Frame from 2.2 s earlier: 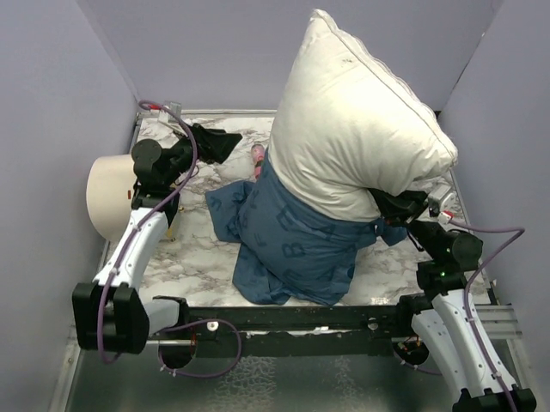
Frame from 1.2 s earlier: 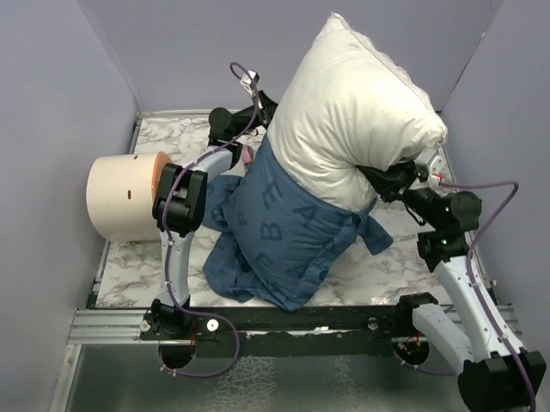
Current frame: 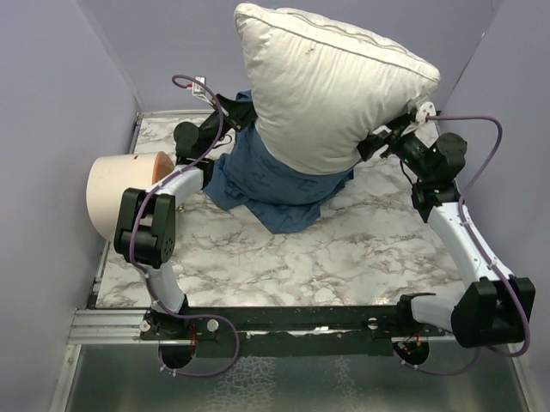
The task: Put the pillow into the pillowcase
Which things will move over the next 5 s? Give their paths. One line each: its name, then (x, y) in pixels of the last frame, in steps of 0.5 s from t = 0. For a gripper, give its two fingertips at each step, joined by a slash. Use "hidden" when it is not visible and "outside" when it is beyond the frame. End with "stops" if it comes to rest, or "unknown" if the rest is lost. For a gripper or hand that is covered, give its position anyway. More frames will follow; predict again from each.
white pillow: (318, 101) (314, 101) (310, 100) (306, 103) (304, 105) (304, 105) (300, 101) (302, 95) (308, 112) (308, 127) (308, 128)
blue lettered pillowcase: (275, 178) (277, 178) (280, 178) (280, 179) (279, 179) (279, 179) (261, 176) (267, 181) (280, 194) (278, 199) (278, 199)
robot's left gripper: (266, 102)/(266, 102) (256, 97)/(256, 97) (262, 99)/(262, 98) (209, 89)/(218, 85) (221, 112)/(228, 102) (253, 94)/(253, 89) (232, 76)/(232, 76) (227, 82)/(227, 82) (231, 100)/(232, 100) (242, 102)/(247, 103) (208, 112)/(221, 106)
robot's right gripper: (349, 133)/(375, 115) (347, 155)/(369, 132) (347, 125)/(349, 122) (347, 132)/(348, 131) (346, 131)/(347, 130) (347, 131)/(347, 130) (348, 126)/(349, 125) (363, 92)/(364, 91) (357, 125)/(358, 125) (359, 131)/(360, 130) (359, 131)/(360, 130)

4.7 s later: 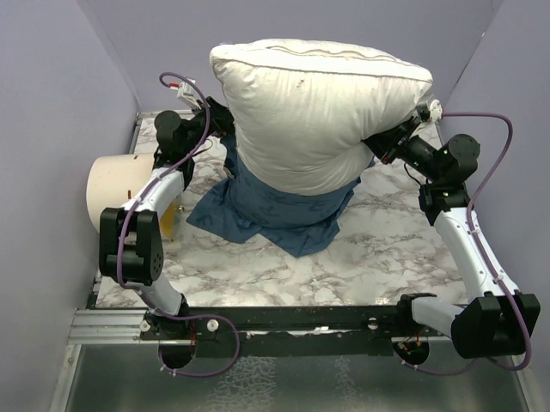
white pillow: (308, 128) (308, 128) (308, 128) (307, 127) (305, 121) (303, 115) (294, 105) (302, 107) stops
robot's left gripper: (239, 112)/(249, 111) (192, 114)/(205, 102) (211, 147)/(218, 125) (227, 145)/(231, 122) (236, 115)/(236, 110) (242, 115)/(242, 115) (237, 103)/(237, 103) (241, 99)/(241, 99) stops
robot's right gripper: (359, 131)/(360, 130) (359, 131)/(360, 130) (359, 131)/(360, 130) (358, 131)/(359, 130) (357, 129)/(358, 128) (355, 111)/(356, 110) (352, 124)/(369, 116) (388, 143)/(395, 157) (381, 140)/(365, 162) (378, 120)/(360, 142) (361, 112)/(347, 132)

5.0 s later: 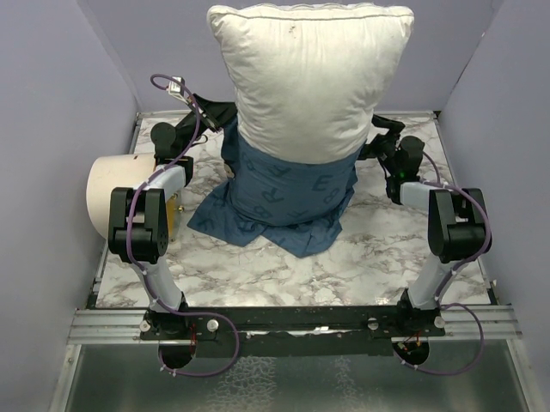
white pillow: (302, 111) (311, 106) (306, 91) (289, 67) (289, 49) (266, 59) (242, 68) (263, 73) (250, 73) (298, 70) (359, 85)
blue lettered pillowcase: (284, 193) (287, 186) (288, 168) (285, 142) (296, 123) (304, 116) (279, 128) (295, 151) (297, 131) (334, 145) (363, 173)
robot's left gripper: (241, 103)/(241, 103) (240, 99)/(240, 99) (232, 56)/(232, 56) (267, 58)/(267, 58) (280, 6)/(280, 6) (217, 25)/(217, 25) (228, 1)/(228, 1) (265, 4)/(265, 4) (291, 8)/(291, 8) (325, 41)/(325, 41) (329, 51)/(329, 51)
robot's right gripper: (362, 111)/(346, 134) (365, 109)/(365, 110) (385, 66)/(384, 67) (390, 36)/(390, 37) (413, 33)/(413, 34) (365, 40)/(365, 41) (307, 37)/(307, 38) (333, 23)/(334, 23) (357, 17)/(357, 18) (394, 37)/(394, 38) (419, 31)/(420, 32)

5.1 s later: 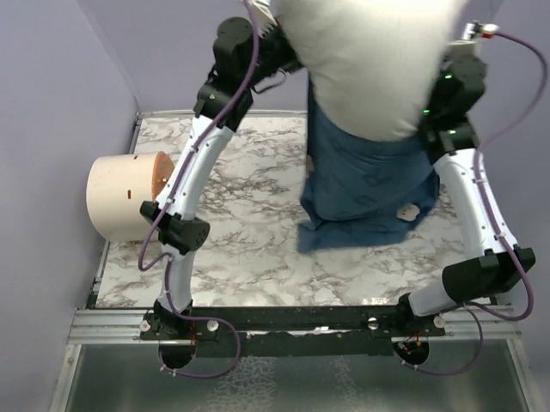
white pillow: (371, 90) (367, 90) (321, 69) (301, 69) (317, 71) (378, 96) (340, 85) (340, 88) (331, 94) (331, 105) (336, 106)
blue lettered pillowcase: (368, 179) (351, 169) (313, 144) (307, 156) (345, 154) (382, 168) (372, 155) (376, 156) (315, 153) (305, 160) (305, 160)
robot's left gripper: (322, 36)/(322, 36) (335, 66)/(335, 66) (321, 46)/(321, 46) (296, 30)/(296, 30) (277, 19)/(277, 19) (290, 32)/(290, 32) (309, 44)/(310, 44) (304, 46)/(304, 46) (287, 2)/(287, 2) (309, 67)/(309, 67) (313, 63)/(313, 63)
robot's right gripper: (380, 33)/(381, 34) (424, 45)/(425, 46) (427, 34)/(427, 35) (399, 30)/(400, 31) (383, 28)/(383, 29) (376, 30)/(376, 31) (383, 39)/(383, 39) (401, 38)/(401, 39) (396, 76)/(396, 77) (396, 114)/(409, 133) (417, 96)/(460, 87)

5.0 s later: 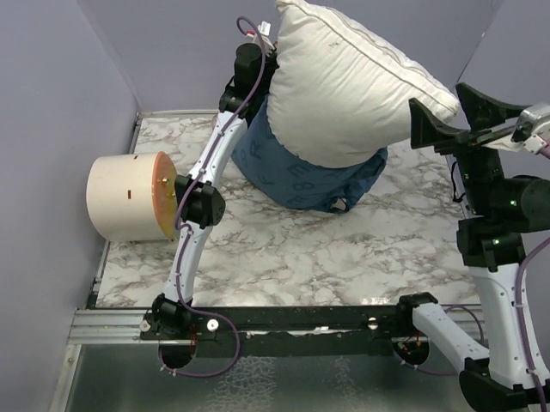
white pillow: (337, 106) (334, 121) (332, 136) (336, 141) (345, 139) (352, 138) (351, 139) (351, 139) (350, 139) (348, 138) (345, 137)
blue lettered pillowcase: (305, 160) (296, 141) (287, 123) (290, 112) (300, 105) (307, 100) (306, 101) (305, 101) (303, 100) stops
robot's left gripper: (314, 64)/(314, 64) (325, 65)/(325, 64) (331, 36)/(331, 36) (357, 76)/(357, 76) (349, 85)/(364, 86) (299, 132)/(316, 140) (300, 146)/(317, 153) (309, 141)/(328, 148) (316, 133)/(328, 137) (318, 131)/(331, 137) (327, 134)/(328, 134)
robot's right gripper: (411, 96)/(455, 81) (349, 83)/(375, 69) (366, 116)/(367, 116) (371, 181)/(372, 182) (398, 179)/(399, 181) (394, 161)/(411, 177) (387, 122)/(413, 116) (349, 139)/(366, 136) (354, 139)/(358, 139) (352, 138)/(356, 138) (350, 138)/(353, 138)

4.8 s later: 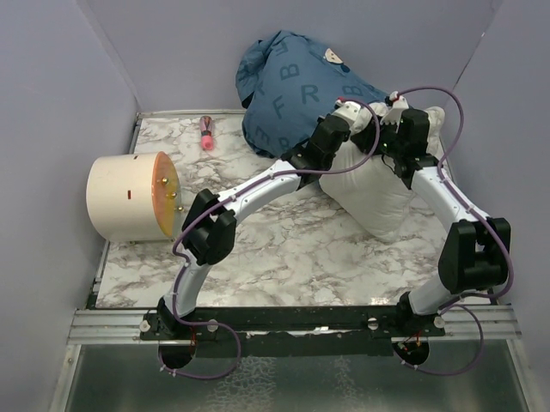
white pillow: (347, 137) (342, 137) (325, 158) (312, 166) (300, 175) (287, 184) (305, 206) (311, 196) (308, 194) (313, 189) (315, 187)
blue lettered pillowcase: (301, 98) (300, 100) (279, 137) (269, 148) (259, 159) (249, 170) (261, 182) (260, 179) (262, 176) (283, 151) (291, 141)
robot's left gripper: (323, 131)/(323, 132) (350, 138)/(350, 138) (344, 160)/(344, 160) (324, 163)/(324, 163) (336, 142)/(336, 142) (357, 169)/(357, 169) (335, 172)/(335, 172) (335, 155)/(335, 155) (345, 161)/(345, 161) (327, 178)/(327, 179) (318, 189)/(318, 189)
robot's right gripper: (352, 138)/(355, 138) (343, 132)/(345, 132) (333, 152)/(336, 151) (345, 128)/(371, 117) (336, 141)/(339, 140) (325, 147)/(325, 148) (341, 161)/(364, 156) (337, 202)/(358, 187) (323, 197)/(324, 197) (308, 201)/(317, 197) (355, 169)/(381, 165)

